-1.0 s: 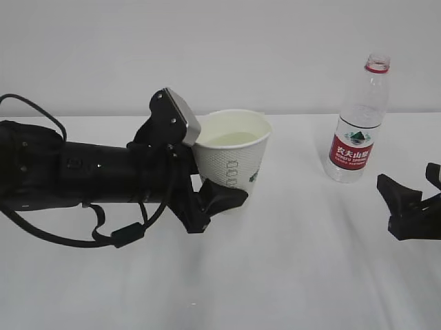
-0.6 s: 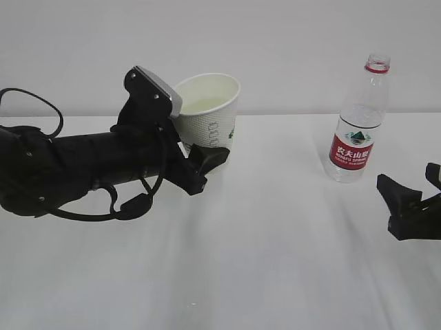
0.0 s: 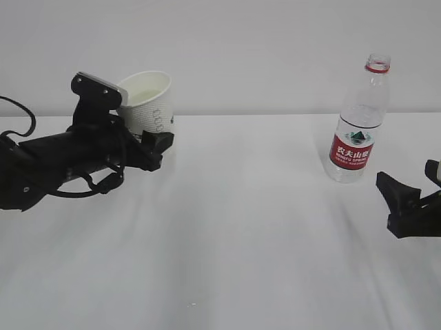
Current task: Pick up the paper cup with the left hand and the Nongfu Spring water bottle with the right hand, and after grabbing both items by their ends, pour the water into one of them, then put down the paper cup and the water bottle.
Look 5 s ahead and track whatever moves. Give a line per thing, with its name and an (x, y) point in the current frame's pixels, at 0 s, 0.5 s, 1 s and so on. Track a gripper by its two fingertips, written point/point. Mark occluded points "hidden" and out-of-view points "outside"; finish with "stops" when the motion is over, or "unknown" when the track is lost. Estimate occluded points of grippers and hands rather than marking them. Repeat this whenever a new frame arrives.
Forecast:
white paper cup: (147, 111) (104, 116) (81, 129) (78, 139) stops
robot's left gripper: (144, 127)/(168, 137) (97, 132)/(123, 137) (77, 148)/(105, 149) (75, 153)/(102, 155) (67, 145)/(105, 147) (51, 149)/(92, 152) (37, 156)/(81, 160) (18, 139)/(63, 144) outside/(33, 102) outside outside
robot's right gripper: (383, 181)/(425, 170) (377, 181)/(419, 169) (374, 182)/(415, 169) (372, 183)/(412, 169) (371, 183)/(411, 169) (370, 184)/(410, 169) (366, 185)/(405, 171) (373, 184)/(414, 170) (397, 153)/outside (437, 129)/outside outside

